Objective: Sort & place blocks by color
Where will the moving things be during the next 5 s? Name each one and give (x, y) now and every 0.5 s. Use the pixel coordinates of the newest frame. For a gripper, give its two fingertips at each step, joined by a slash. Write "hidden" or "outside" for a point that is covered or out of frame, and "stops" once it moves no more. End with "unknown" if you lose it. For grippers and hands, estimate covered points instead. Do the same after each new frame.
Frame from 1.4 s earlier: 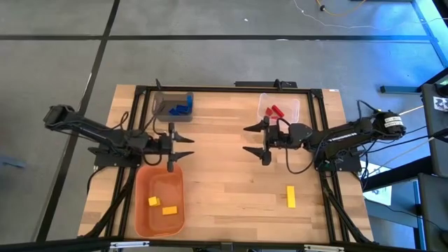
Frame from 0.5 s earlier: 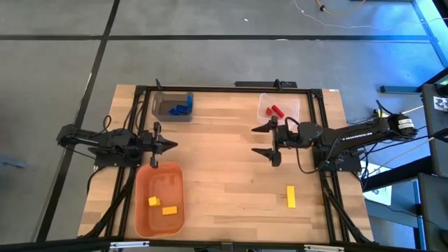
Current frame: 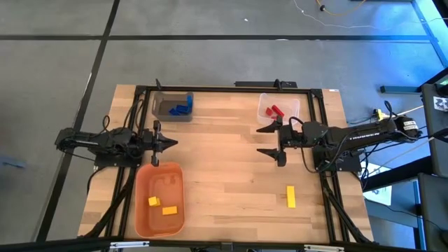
robot's right gripper: (257, 149)/(256, 131) (260, 144)/(262, 127) (272, 138)/(275, 122) (273, 134)/(274, 127) (277, 132)/(277, 132) (282, 137)/(282, 137) (281, 143)/(281, 143) stops

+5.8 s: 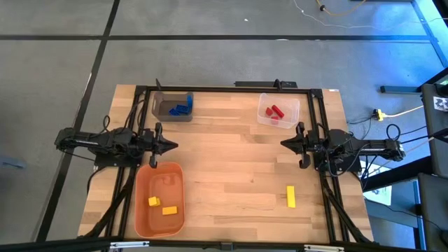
long yellow block: (290, 197) (290, 197) (290, 197) (290, 197) (290, 197) (290, 197) (290, 197) (279, 186) (249, 162) (211, 146) (200, 137)
robot's left gripper: (178, 145)/(178, 146) (178, 143)/(178, 144) (178, 142)/(178, 142) (178, 141)/(178, 142) (178, 138)/(178, 139) (178, 138)/(178, 139) (178, 138)/(178, 139) (178, 138)/(178, 139) (176, 136)/(176, 138) (180, 130)/(179, 141) (194, 131)/(194, 144)
robot's right gripper: (281, 144)/(281, 143) (282, 142)/(282, 141) (286, 139)/(285, 138) (297, 127)/(296, 125) (279, 150)/(281, 144) (292, 186)/(301, 182) (287, 193)/(297, 190) (281, 186)/(286, 184) (237, 161)/(238, 157) (210, 146)/(209, 141) (198, 138)/(198, 132)

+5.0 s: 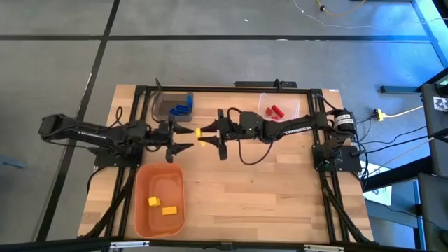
long yellow block: (200, 137) (200, 136) (200, 135) (200, 134) (192, 143) (184, 152) (176, 160) (169, 189) (157, 190) stops
robot's left gripper: (194, 131)/(194, 144) (202, 133)/(201, 146) (208, 134)/(208, 142) (208, 135)/(208, 141) (193, 131)/(194, 136) (186, 134)/(187, 139) (182, 162)/(180, 168) (169, 187)/(168, 193) (169, 181)/(167, 193) (177, 141)/(176, 152) (180, 145)/(180, 145)
robot's right gripper: (198, 138)/(198, 132) (198, 137)/(198, 131) (198, 136)/(198, 130) (198, 138)/(198, 130) (217, 139)/(217, 123) (245, 139)/(245, 124) stops

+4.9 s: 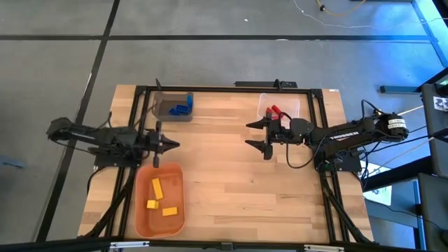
robot's right gripper: (245, 141)/(246, 126) (245, 140)/(246, 128) (253, 131)/(253, 130) (273, 135)/(273, 135) (280, 137)/(280, 137) (282, 153)/(282, 153) stops

